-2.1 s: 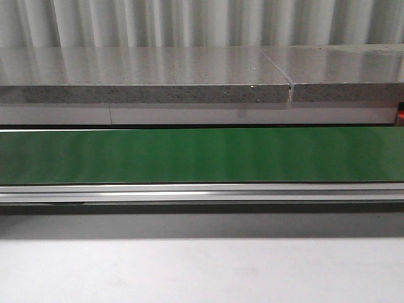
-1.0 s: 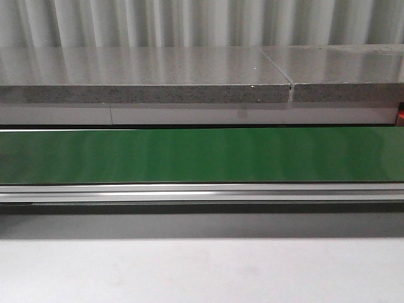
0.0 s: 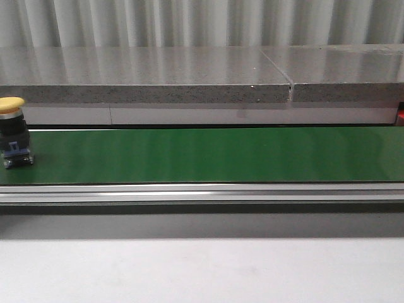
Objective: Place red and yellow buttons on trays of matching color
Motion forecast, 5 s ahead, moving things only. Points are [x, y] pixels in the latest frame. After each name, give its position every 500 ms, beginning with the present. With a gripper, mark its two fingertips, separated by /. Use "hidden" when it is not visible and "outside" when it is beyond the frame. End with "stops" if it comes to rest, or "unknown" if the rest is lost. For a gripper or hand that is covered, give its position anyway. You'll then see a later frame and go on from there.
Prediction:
yellow push button: [14, 133] [36, 132] [57, 132] [77, 132] [98, 131] [121, 131] [143, 131] [166, 131] [188, 130] [209, 130] [232, 130]
red push button: hidden hidden hidden hidden hidden hidden [1, 136] [6, 131] [20, 128] [38, 128] [60, 128]
robot's right gripper: outside outside outside outside outside outside outside outside outside outside [315, 56]/[360, 58]

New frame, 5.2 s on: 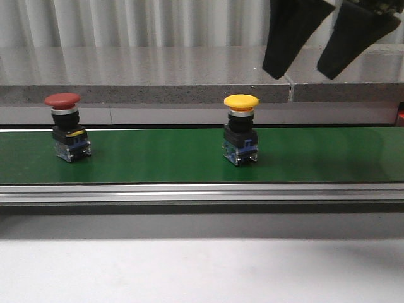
yellow push button: [241, 129] [262, 129] [275, 126] [331, 115] [385, 104] hidden hidden hidden hidden hidden hidden
red push button: [68, 128] [88, 128] [109, 127] [130, 127] [151, 127] [171, 127] [191, 126] [211, 126] [232, 126] [253, 125] [273, 125]
robot's right gripper: [290, 75]/[333, 75] [261, 113]/[301, 112] [270, 129]/[291, 126] [293, 108]/[318, 106] outside outside stops

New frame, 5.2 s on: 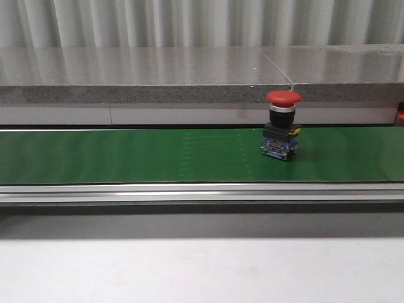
red push button: [282, 125] [302, 125] [322, 124] [337, 124] [354, 107] hidden hidden hidden hidden hidden hidden
robot's right gripper: outside outside [356, 89]/[403, 87] [331, 119]/[367, 114] [338, 108]/[360, 106] outside outside outside outside outside outside

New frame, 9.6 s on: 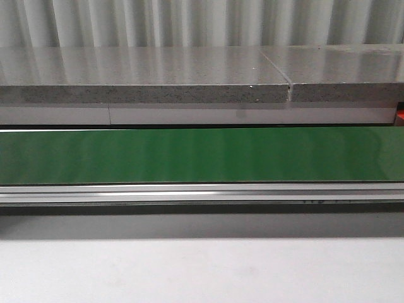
yellow push button: hidden hidden hidden hidden hidden hidden hidden hidden hidden [1, 137] [8, 128]

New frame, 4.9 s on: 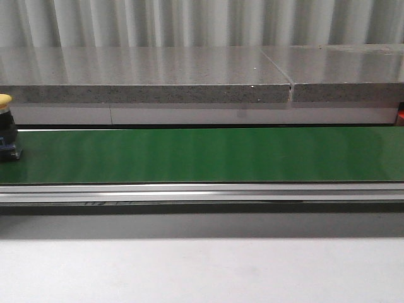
yellow push button: [4, 128] [21, 128] [40, 128] [61, 127] [84, 127] [105, 127] [126, 127] [146, 127] [166, 126] [186, 126] [200, 126]

